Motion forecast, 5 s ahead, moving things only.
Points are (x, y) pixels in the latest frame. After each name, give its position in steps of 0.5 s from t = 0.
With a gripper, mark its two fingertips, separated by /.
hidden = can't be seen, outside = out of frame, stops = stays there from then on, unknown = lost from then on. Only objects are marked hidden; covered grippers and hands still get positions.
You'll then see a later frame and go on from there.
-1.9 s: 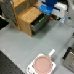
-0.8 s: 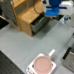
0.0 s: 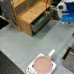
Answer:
black-framed glass oven door: (73, 39) (73, 39) (73, 39) (73, 39) (73, 38) (72, 37) (69, 37) (67, 37) (67, 38) (66, 39) (66, 39)
gripper: (70, 22)/outside outside outside outside outside (73, 31)/outside (64, 32)/outside (60, 32)/(69, 32) (56, 30)/(65, 30) (56, 28)/(66, 27) (61, 30)/(71, 29)

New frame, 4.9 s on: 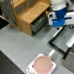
gripper: (60, 29)/(70, 29) (64, 30)/outside (66, 32)/outside (68, 35)/outside (72, 36)/outside outside outside outside outside outside outside

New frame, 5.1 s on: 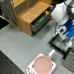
silver oven tray: (73, 44) (72, 43) (71, 42) (70, 41) stops
teal bowl: hidden hidden (73, 36) (73, 36) (73, 36) (73, 36) (73, 36) (73, 36) (73, 38) stops
orange toy carrot: hidden hidden hidden (73, 38) (73, 38) (73, 38) (73, 38) (73, 38) (73, 39) (73, 39) (72, 38)
gripper: outside (72, 34)/(73, 33) (70, 33)/(71, 32) (67, 35)/(73, 30) (65, 36)/(73, 29) (64, 34)/(73, 29) (64, 34)/(73, 28) (62, 33)/(71, 29) (63, 32)/(73, 31) (63, 32)/(73, 31) (63, 28)/(73, 27)

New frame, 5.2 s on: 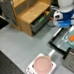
teal bowl: (73, 39) (73, 39) (73, 39) (73, 39) (73, 38) (73, 37) (73, 38) (72, 38) (71, 39) (67, 39) (60, 39)
orange toy carrot: (72, 38) (72, 38) (72, 38) (72, 39) (73, 38) (73, 38) (72, 37) (72, 37) (72, 37) (68, 38) (60, 38)
gripper: (63, 28)/(73, 27) (63, 29)/(73, 30) (62, 31)/(73, 32) (60, 34)/(71, 36) (60, 35)/(70, 38) (61, 36)/(71, 38) (63, 36)/(68, 37) (65, 37)/(66, 37) (65, 37)/(65, 37) (60, 36)/(61, 36) (53, 36)/(53, 36)

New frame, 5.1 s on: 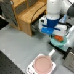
teal bowl: (59, 39) (52, 41) (46, 42) (38, 44) (31, 46) (26, 48) (24, 49) (24, 49) (24, 50) (24, 50) (24, 52)
orange toy carrot: (59, 39) (53, 40) (46, 41) (39, 43) (32, 45) (28, 47) (26, 48) (26, 48) (26, 49) (27, 49) (28, 51)
gripper: (51, 36)/(51, 36) (44, 38)/(45, 38) (39, 38)/(39, 38) (30, 41)/(31, 41) (24, 43)/(25, 43) (19, 44)/(20, 44) (18, 46)/(18, 46) (18, 46)/(18, 46) (18, 46)/(18, 46) (18, 46)/(18, 46) (19, 47)/(19, 48)

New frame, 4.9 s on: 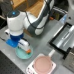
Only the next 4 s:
teal bowl: (24, 52) (24, 52) (24, 52) (23, 52) stops
orange toy carrot: (28, 51) (28, 51) (27, 51) (22, 54) (20, 54) (21, 54) (21, 54) stops
gripper: (19, 47)/(19, 47) (19, 47)/(19, 47) (19, 47)/(20, 47) (17, 45)/(22, 48) (15, 43)/(23, 48) (17, 36)/(24, 41) (26, 33)/(33, 39) (40, 30)/(48, 35) (44, 26)/(53, 31)

